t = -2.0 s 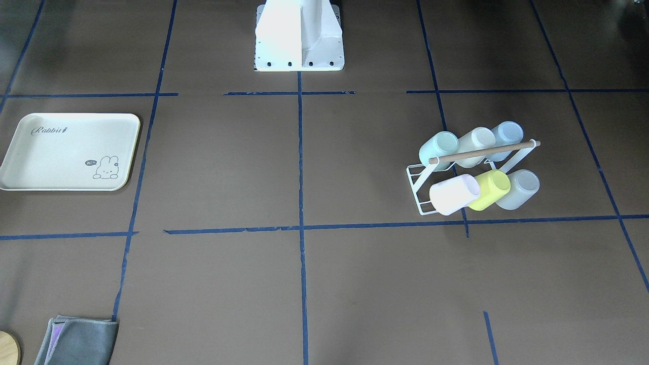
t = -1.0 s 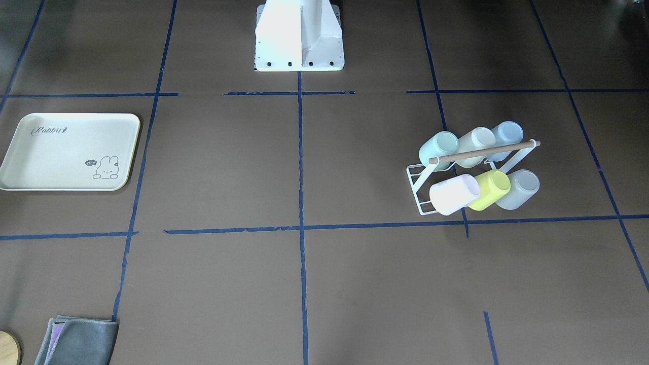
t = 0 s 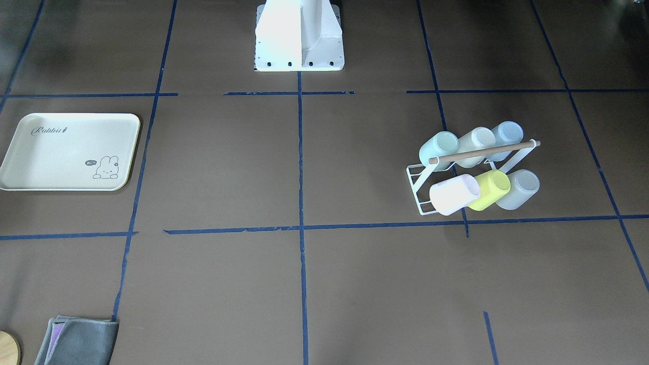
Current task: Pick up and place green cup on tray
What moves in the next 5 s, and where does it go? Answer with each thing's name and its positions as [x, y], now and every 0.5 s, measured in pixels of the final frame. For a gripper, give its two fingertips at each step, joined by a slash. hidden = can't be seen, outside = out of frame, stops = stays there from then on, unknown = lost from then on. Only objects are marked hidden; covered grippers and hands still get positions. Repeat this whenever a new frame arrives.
robot's right gripper: outside outside outside [4, 150]/outside [23, 152]/outside [28, 150]/outside [26, 150]/outside [23, 151]/[7, 150] [18, 151]/[13, 151] stops

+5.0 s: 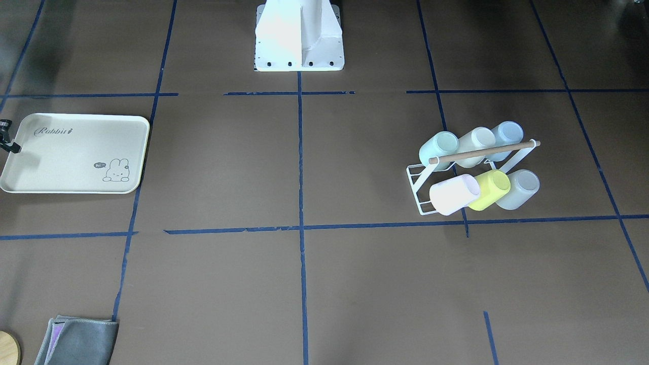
white rabbit tray: [75, 153] [75, 152] [76, 151] [134, 154] [216, 157] [272, 159] [289, 159] [304, 159] stops
robot's right gripper: [19, 152]/[17, 152] [5, 148]/[3, 148] [4, 143]/[3, 143] [52, 163]/[50, 163] [142, 162]/[140, 162] [224, 153]/[222, 153] [243, 151]/[241, 151] [248, 150]/[238, 152] [255, 145]/[222, 153] [244, 151]/[211, 157] [224, 152]/[188, 155]

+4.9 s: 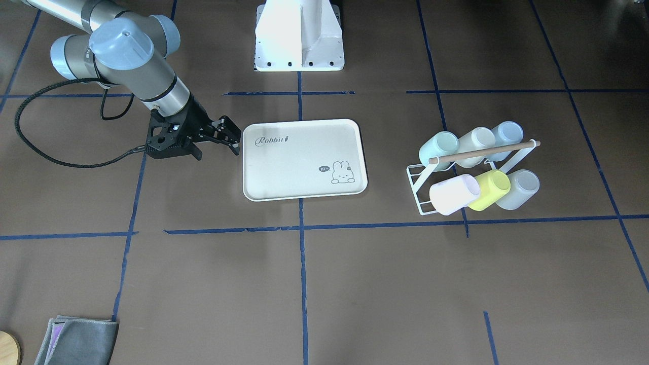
robot's left gripper: outside outside/[636, 107] [634, 124]/[577, 109] [574, 103]/[537, 92] [532, 98]/[511, 89] [476, 92]/[485, 83] [438, 105]/[462, 95] [420, 116]/[448, 104] [417, 125]/[446, 113] [415, 132]/[444, 120] [414, 143]/[444, 131]
robot's right gripper: [230, 151]/[195, 155] [202, 159]/[164, 163] [180, 165]/[141, 170] [174, 167]/[135, 171] [168, 167]/[130, 171] [165, 168]/[127, 171] [164, 168]/[125, 171] [162, 168]/[124, 171] [131, 172]/[91, 176] [63, 173]/[18, 180] [41, 172]/outside

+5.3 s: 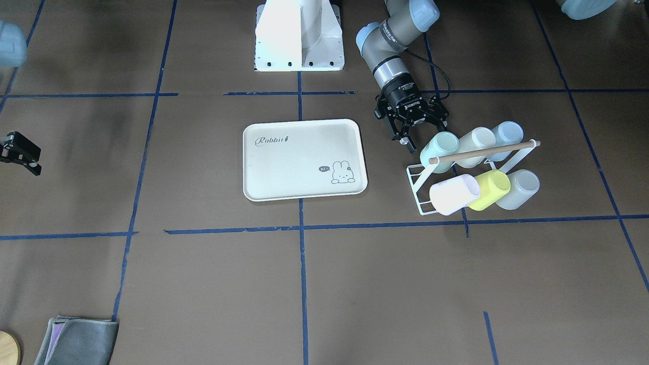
mint green cup: [438, 150] [439, 150] [439, 151] [438, 152] [439, 153] [442, 151] [450, 145] [456, 137] [457, 127] [449, 113] [427, 95]
robot's left gripper: [417, 152]/[447, 139] [423, 161]/[453, 148] [428, 165]/[456, 151] [428, 164]/[453, 152] [431, 165]/[452, 155] [435, 166]/[456, 156] [446, 159]/[468, 150] [451, 151]/[474, 142] [452, 139]/[476, 130] [453, 112]/[475, 107] [425, 80]/[436, 86]

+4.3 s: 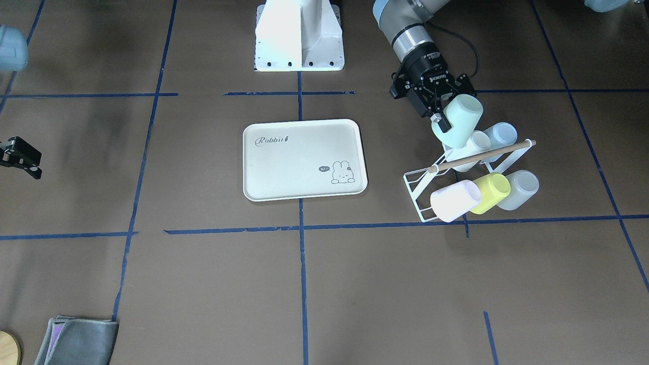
mint green cup: [457, 121] [435, 102] [414, 83] [390, 69] [355, 84] [329, 96] [317, 106] [313, 119] [313, 135] [312, 145] [307, 147]
robot's left gripper: [454, 128]/[477, 121] [439, 90]/[456, 91] [409, 69]/[411, 81] [391, 76]/[378, 84] [370, 95]/[346, 95] [342, 109]/[317, 100] [328, 115]/[303, 101] [326, 134]/[303, 118] [330, 153]/[309, 138] [317, 161]/[296, 146] [312, 164]/[291, 150]
robot's right gripper: [39, 176]/outside [40, 177]/outside [42, 179]/outside [43, 181]/outside [43, 181]/outside [42, 182]/outside [42, 183]/outside [40, 183]/outside [11, 184]/outside outside outside

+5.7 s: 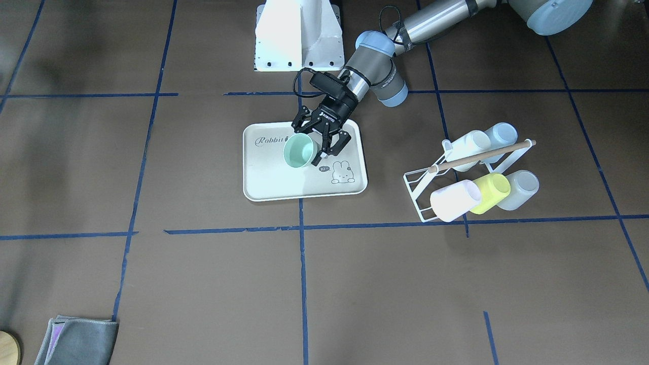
mint green cup: [301, 151] [301, 164] [298, 173] [292, 173] stops
robot's left gripper: [311, 166]/[290, 152] [314, 165]/[288, 148] [309, 160]/[281, 141] [302, 147]/[271, 127] [320, 162]/[285, 141] [391, 200]/[348, 173] [517, 223]/[466, 194] [648, 204]/[598, 186] outside/[631, 168] outside outside

